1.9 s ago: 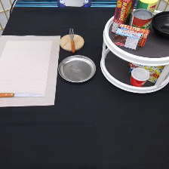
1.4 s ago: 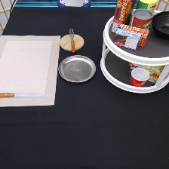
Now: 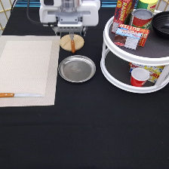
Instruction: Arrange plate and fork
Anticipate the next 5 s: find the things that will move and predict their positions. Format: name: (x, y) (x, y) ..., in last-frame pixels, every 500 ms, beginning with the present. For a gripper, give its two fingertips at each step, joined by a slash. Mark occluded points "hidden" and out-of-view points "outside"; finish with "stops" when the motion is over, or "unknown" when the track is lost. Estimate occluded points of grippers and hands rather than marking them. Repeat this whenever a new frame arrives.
round metal plate: (77, 69) (77, 69) (77, 69) (77, 69) (77, 69) (71, 69) (64, 69) (57, 69) (47, 69) (38, 69) (31, 68)
gripper: (60, 35)/(80, 35) (61, 49)/(81, 49) (64, 60)/(82, 59) (66, 66)/(84, 65) (65, 69)/(82, 69) (62, 70)/(79, 69) (55, 70)/(72, 70) (43, 70)/(61, 70) (33, 72)/(51, 71) (27, 70)/(45, 69) (22, 66)/(39, 66)

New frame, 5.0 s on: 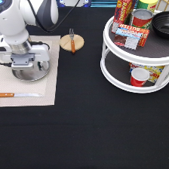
round metal plate: (31, 68) (24, 68) stops
gripper: (22, 66)/(39, 66) (14, 64)/(32, 65) (13, 64)/(30, 65) (14, 61)/(32, 61) (23, 52)/(42, 51) (38, 42)/(57, 40) (50, 35)/(68, 32) (55, 40)/(71, 38) (61, 39)/(77, 40) (63, 41)/(79, 42) (63, 42)/(78, 42)

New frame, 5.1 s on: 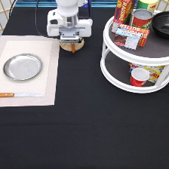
fork with wooden handle: (72, 41) (72, 41) (72, 41) (72, 41) (69, 40) (64, 35) (56, 34) (46, 34) (35, 34) (36, 33) (35, 34)
gripper: (62, 43)/(78, 43) (64, 43)/(79, 43) (63, 45)/(79, 45) (66, 45)/(76, 45) (70, 46)/(73, 46) (66, 40)/(68, 40) (52, 38)/(55, 38) (37, 37)/(40, 37) (31, 36)/(33, 37) (31, 35)/(33, 36) (32, 34)/(33, 36)

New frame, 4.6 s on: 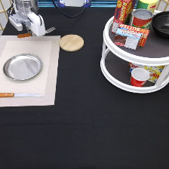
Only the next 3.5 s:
fork with wooden handle: (36, 33) (35, 35) (34, 37) (32, 40) (32, 42) stops
gripper: (31, 34)/(33, 36) (32, 34)/(33, 36) (30, 37)/(30, 38) (28, 41)/(28, 43) (28, 42)/(28, 44) (28, 41)/(27, 43) (28, 38)/(27, 45) (28, 28)/(26, 37)

